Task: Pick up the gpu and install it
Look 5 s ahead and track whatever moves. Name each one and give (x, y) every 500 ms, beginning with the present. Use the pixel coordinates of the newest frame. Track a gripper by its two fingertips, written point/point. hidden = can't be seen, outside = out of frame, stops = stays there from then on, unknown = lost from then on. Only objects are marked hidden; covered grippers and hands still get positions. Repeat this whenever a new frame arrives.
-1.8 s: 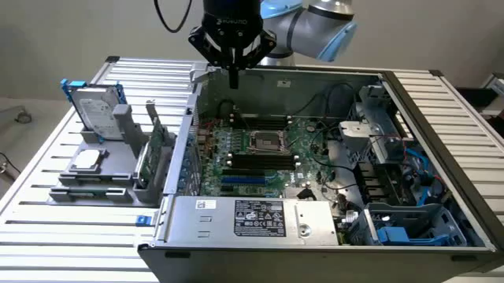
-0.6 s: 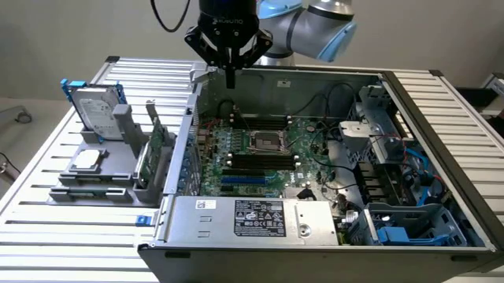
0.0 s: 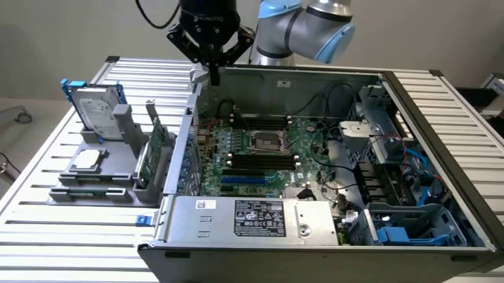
gripper: (214, 82)/(214, 82) (201, 81)/(201, 81) (188, 81)/(188, 81) (175, 82)/(175, 82) (163, 84)/(163, 84) (156, 88)/(156, 88) (153, 91)/(152, 91) (150, 95)/(150, 95) (149, 98)/(149, 98) (148, 100)/(147, 100) (140, 102)/(139, 102)

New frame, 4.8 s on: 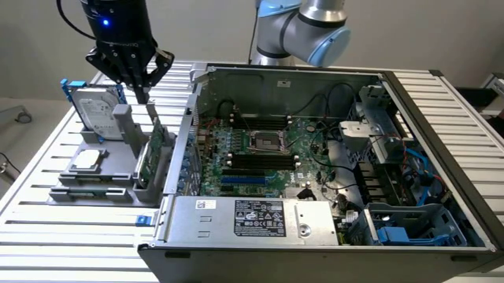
gripper: (143, 101)/(143, 101) (135, 103)/(135, 103) (136, 103)/(135, 103) (136, 103)/(136, 103) (137, 103)/(136, 103) (137, 103)/(136, 103) (136, 104)/(135, 104) (134, 107)/(134, 107) (140, 107)/(128, 107) (142, 111)/(127, 110) (143, 116)/(128, 115)

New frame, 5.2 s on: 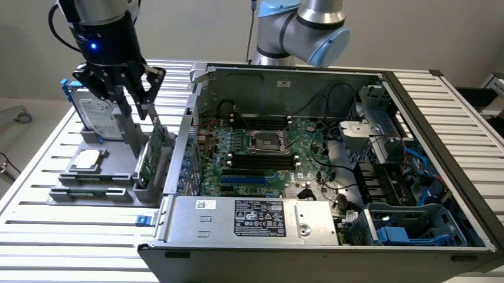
gripper: (144, 117)/(129, 117) (145, 121)/(130, 121) (146, 125)/(131, 124) (147, 129)/(132, 128) (148, 132)/(133, 132) (148, 136)/(134, 135) (149, 139)/(135, 138) (149, 143)/(135, 142) (150, 146)/(136, 145) (151, 148)/(137, 148) (152, 151)/(139, 151)

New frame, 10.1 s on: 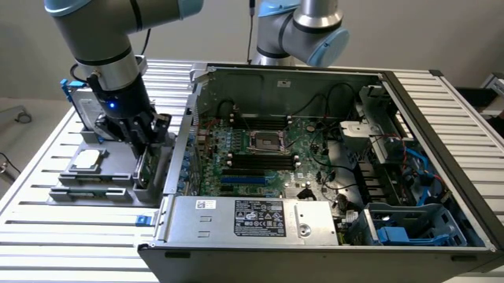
green graphics card: (151, 154) (151, 155) (150, 155) (150, 155) (149, 153) (148, 150) (146, 145) (145, 141) (143, 137) (142, 133) (140, 127)
gripper: (154, 153)/(141, 153) (152, 153)/(144, 153) (152, 153)/(144, 153) (152, 153)/(144, 153) (151, 151)/(143, 151) (150, 147)/(142, 147) (149, 142)/(140, 142) (148, 137)/(139, 137) (146, 132)/(138, 132) (145, 126)/(136, 126) (144, 120)/(135, 120)

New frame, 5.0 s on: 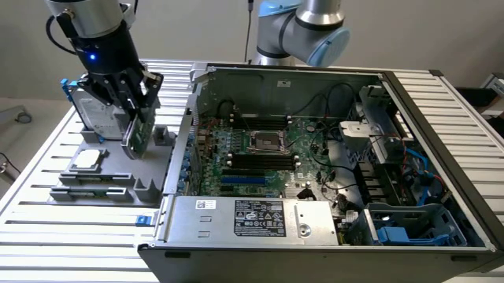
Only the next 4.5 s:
green graphics card: (140, 127) (139, 122) (139, 116) (140, 107) (144, 98) (149, 93) (155, 90) (163, 90) (172, 90) (184, 90)
gripper: (144, 120)/(135, 120) (143, 115)/(134, 115) (141, 108)/(132, 107) (143, 98)/(133, 98) (146, 88)/(136, 87) (152, 79)/(141, 79) (160, 77)/(149, 76) (168, 76)/(157, 75) (178, 76)/(167, 75) (190, 76)/(179, 75)

